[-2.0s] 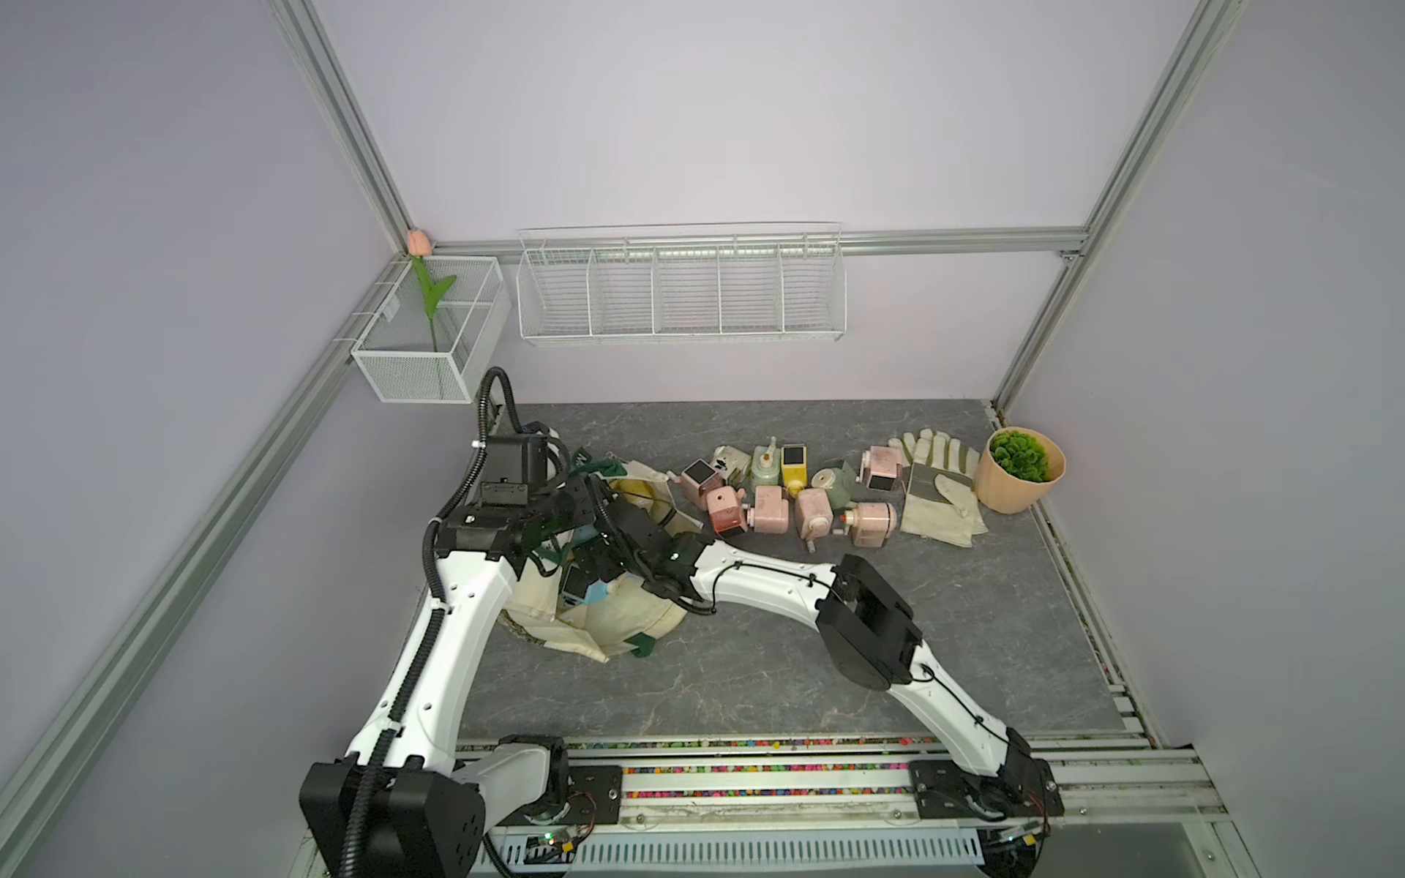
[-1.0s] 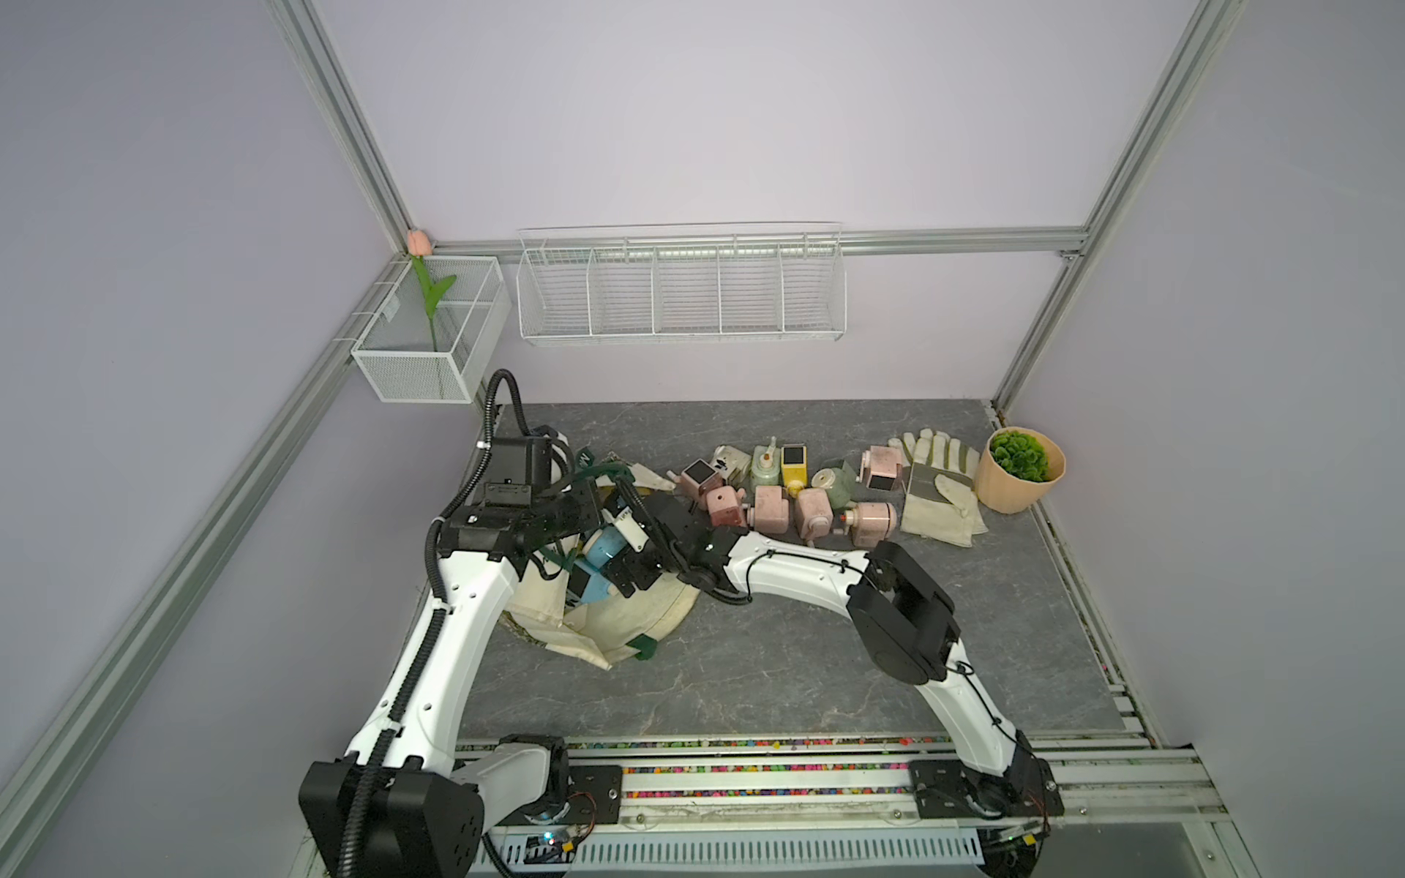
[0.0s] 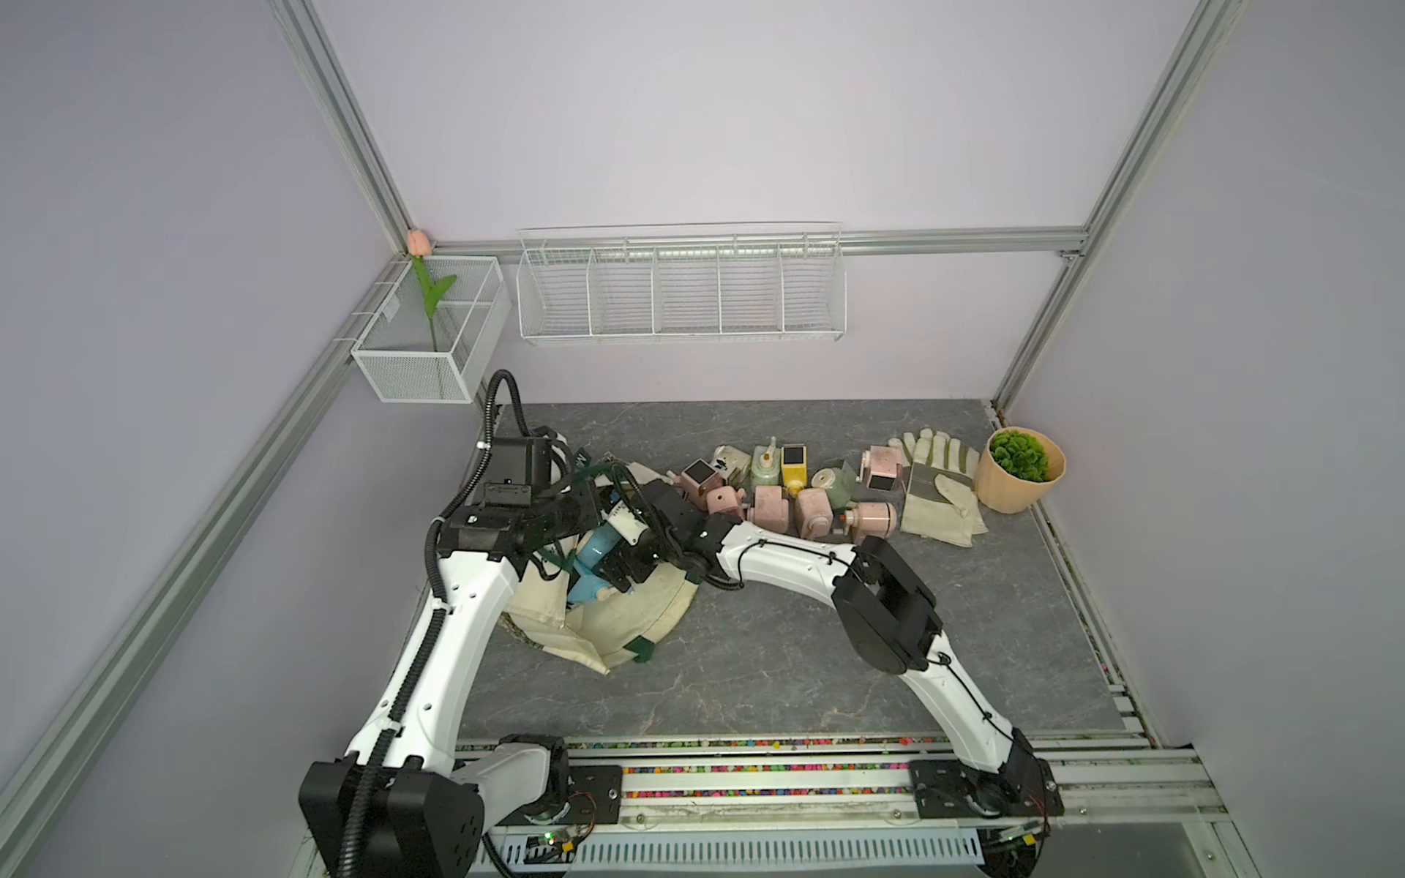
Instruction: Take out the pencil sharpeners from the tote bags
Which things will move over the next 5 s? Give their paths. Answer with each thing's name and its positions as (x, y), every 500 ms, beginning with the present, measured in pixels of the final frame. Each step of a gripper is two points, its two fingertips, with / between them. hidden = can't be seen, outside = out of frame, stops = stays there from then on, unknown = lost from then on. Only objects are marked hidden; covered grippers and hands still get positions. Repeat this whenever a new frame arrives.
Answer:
blue pencil sharpener: (595, 549) (617, 571) (637, 588) (656, 608) (667, 619) (674, 626) (674, 626) hidden hidden hidden (773, 542)
robot's right gripper: (594, 572)/(626, 537) (621, 604)/(647, 561) (631, 594)/(656, 554) (624, 596)/(660, 564) (631, 604)/(667, 570) (631, 613)/(663, 571) (642, 593)/(682, 558) (643, 609)/(686, 583) (644, 615)/(681, 590) (647, 612)/(682, 580) (740, 560)/(780, 535)

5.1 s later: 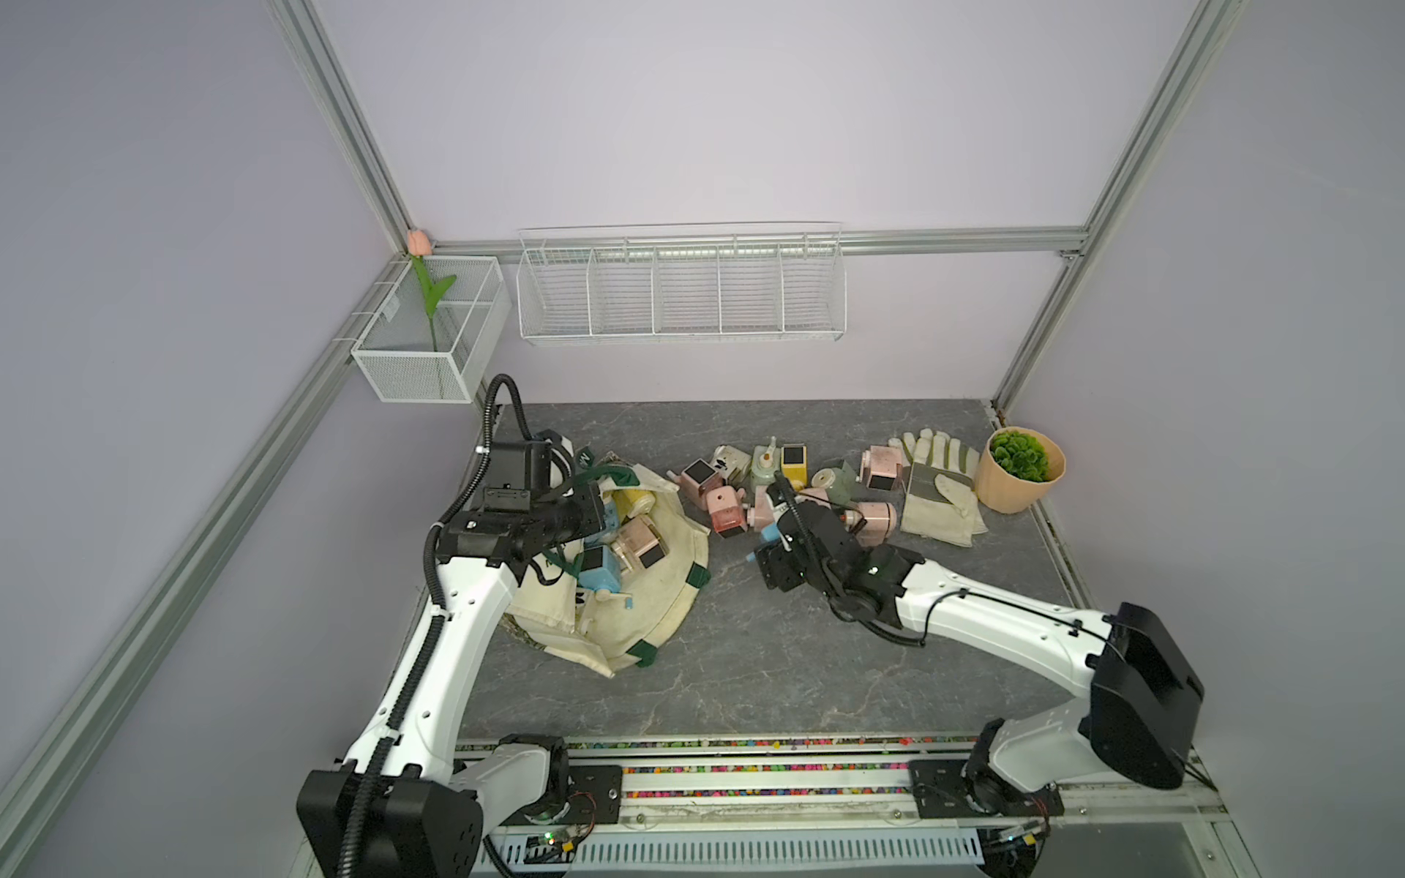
blue pencil sharpener: (773, 542) hidden hidden (885, 562) hidden hidden hidden (887, 544) stops
robot's right gripper: (758, 550)/(800, 530) (828, 545)/(872, 539) (856, 550)/(901, 550) (865, 546)/(908, 549) (860, 533)/(910, 540) (857, 515)/(909, 519) (737, 576)/(780, 542) (612, 628)/(644, 577) (601, 615)/(629, 567) (589, 599)/(616, 553) (585, 593)/(605, 555)

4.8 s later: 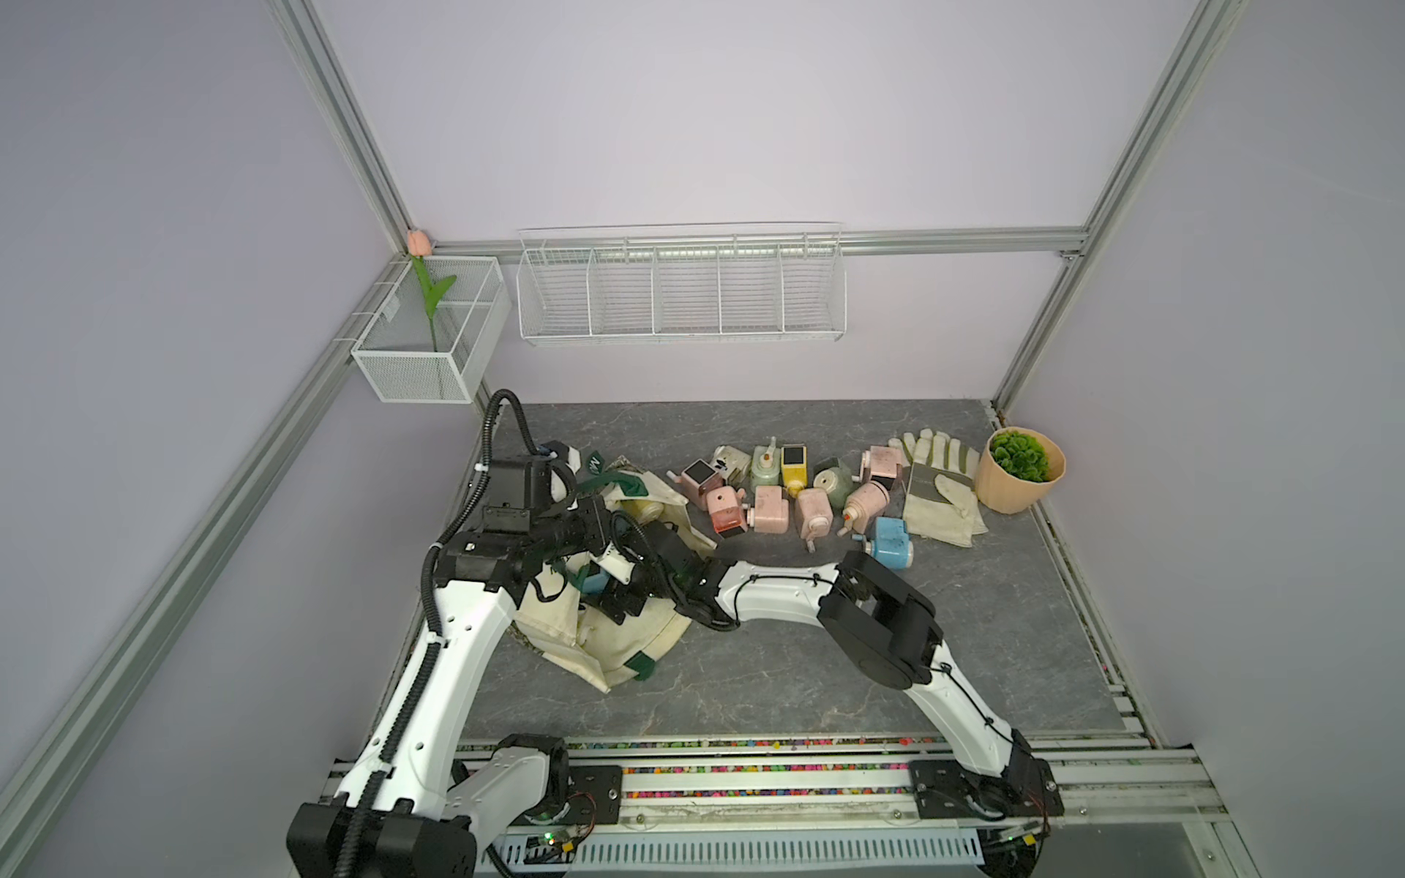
blue pencil sharpener: (595, 577) (601, 579) (607, 581) (617, 582) (635, 589) (652, 606) (662, 617) stops
robot's right gripper: (583, 600)/(607, 555) (587, 587)/(602, 558) (605, 594)/(621, 566) (618, 596)/(633, 566) (644, 596)/(659, 565) (713, 564)/(732, 536) (745, 554)/(761, 535) (675, 631)/(697, 580) (638, 641)/(665, 595) (642, 649)/(670, 600) (651, 651)/(675, 608)

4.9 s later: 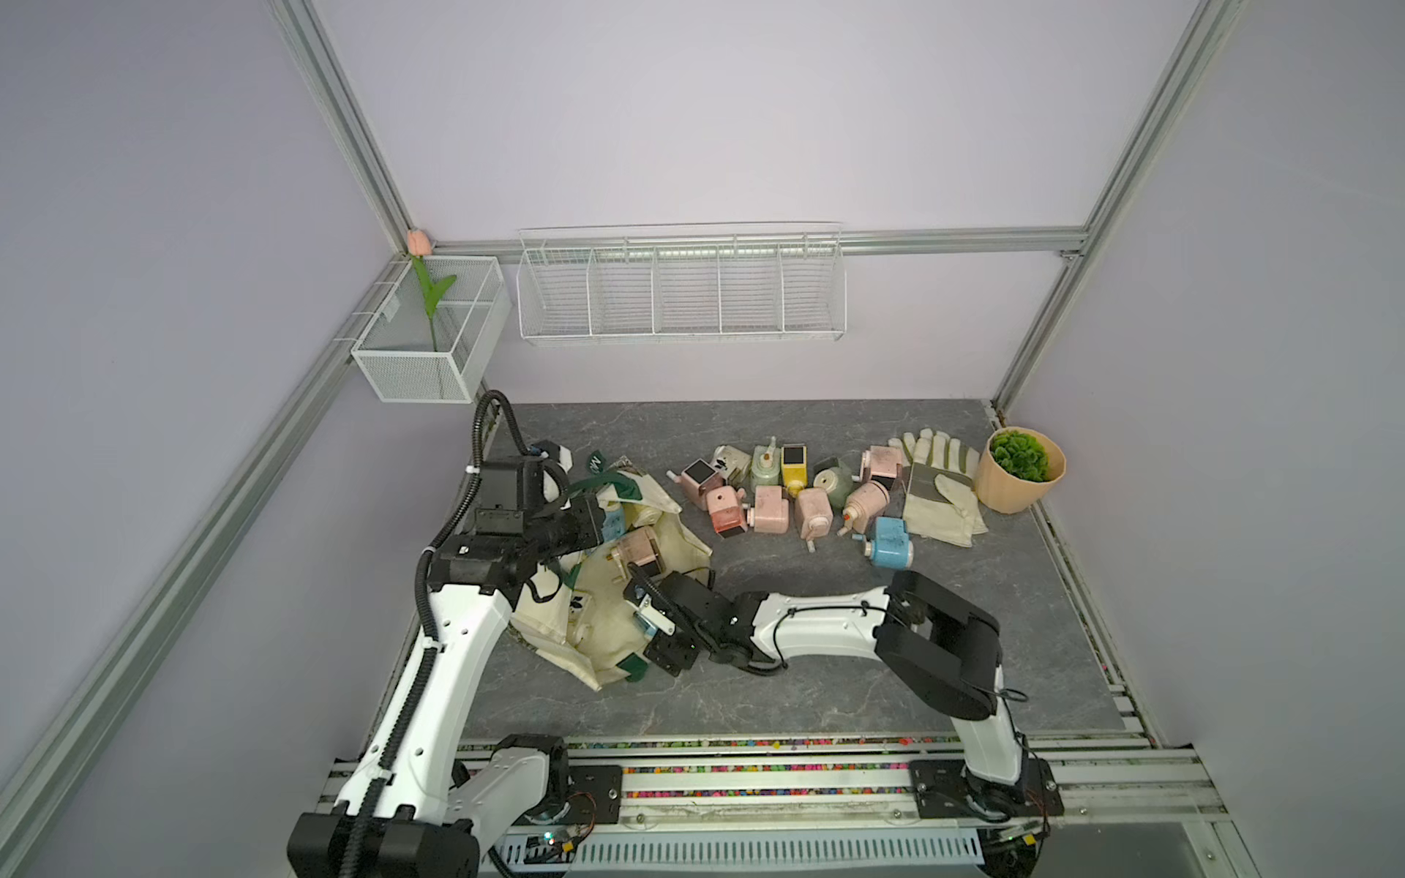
blue pencil sharpener: (654, 626) (690, 599) (722, 566) (731, 549) stops
robot's right gripper: (648, 650)/(673, 607) (667, 640)/(692, 595) (721, 581)/(753, 548) (722, 576)/(754, 549) (705, 568)/(743, 541) (715, 568)/(755, 540) (716, 574)/(757, 536) (639, 633)/(676, 580) (618, 611)/(657, 571) (618, 589)/(660, 554) (626, 579)/(664, 550)

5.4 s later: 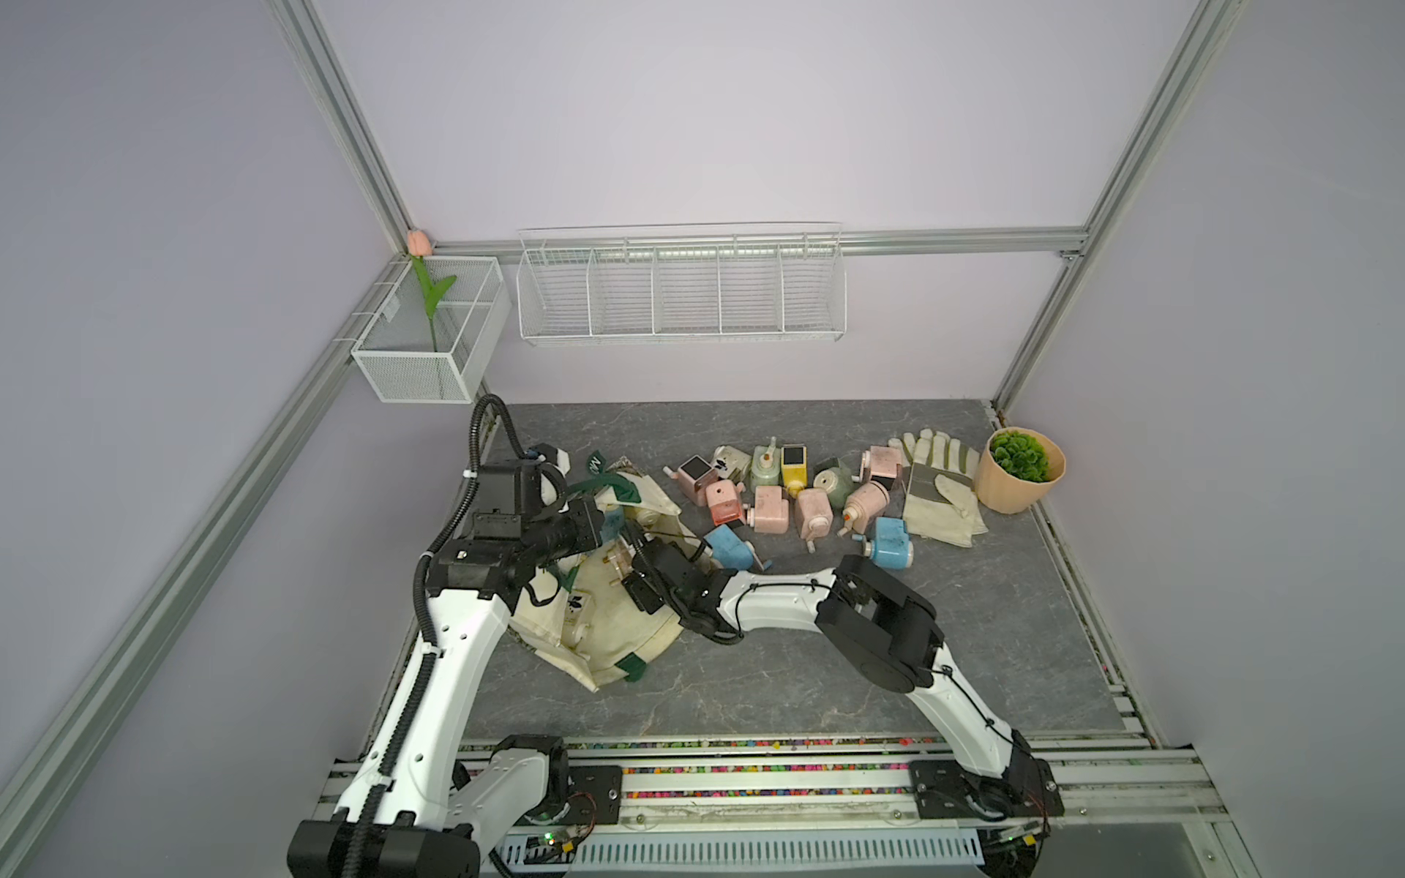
peach pink pencil sharpener: (632, 558) (628, 566) (621, 582) (637, 586) (698, 565) (760, 531) (782, 538) (780, 545) stops
robot's right gripper: (628, 576)/(657, 553) (629, 581)/(654, 560) (625, 604)/(648, 576) (644, 617)/(666, 583) (699, 597)/(725, 565) (758, 561)/(788, 539) (783, 560)/(813, 546) (783, 568)/(811, 556) (775, 567)/(811, 552) (774, 556)/(816, 539) (752, 569)/(792, 541)

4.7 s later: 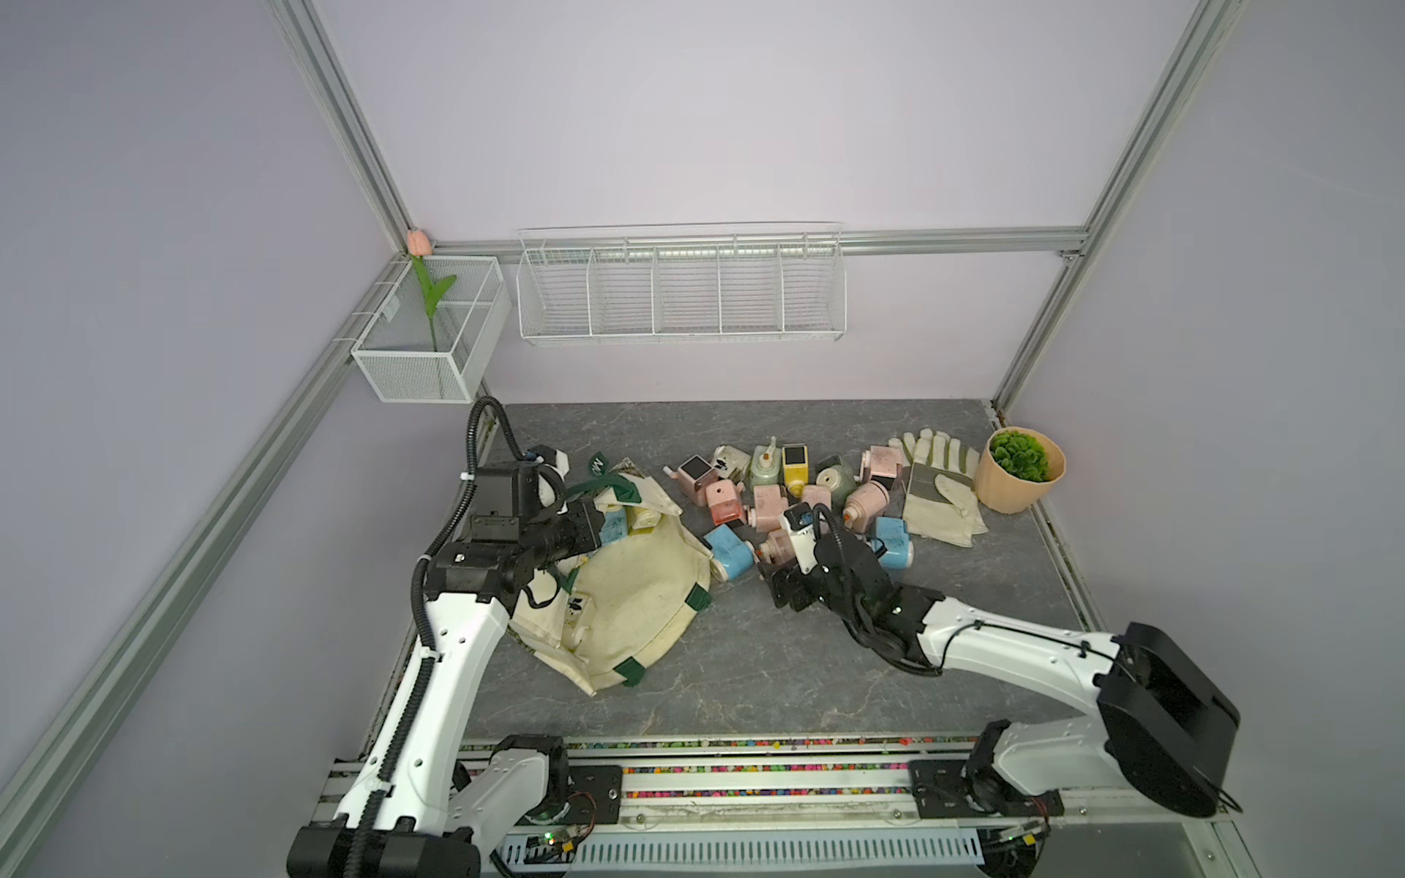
robot's right gripper: (759, 565)/(800, 542) (751, 573)/(790, 543) (726, 602)/(757, 563) (660, 658)/(680, 608) (593, 668)/(614, 611) (572, 648)/(593, 600) (562, 640)/(582, 596) (554, 639)/(578, 596) (550, 639)/(577, 599) (534, 623)/(563, 584) (540, 631)/(571, 588)

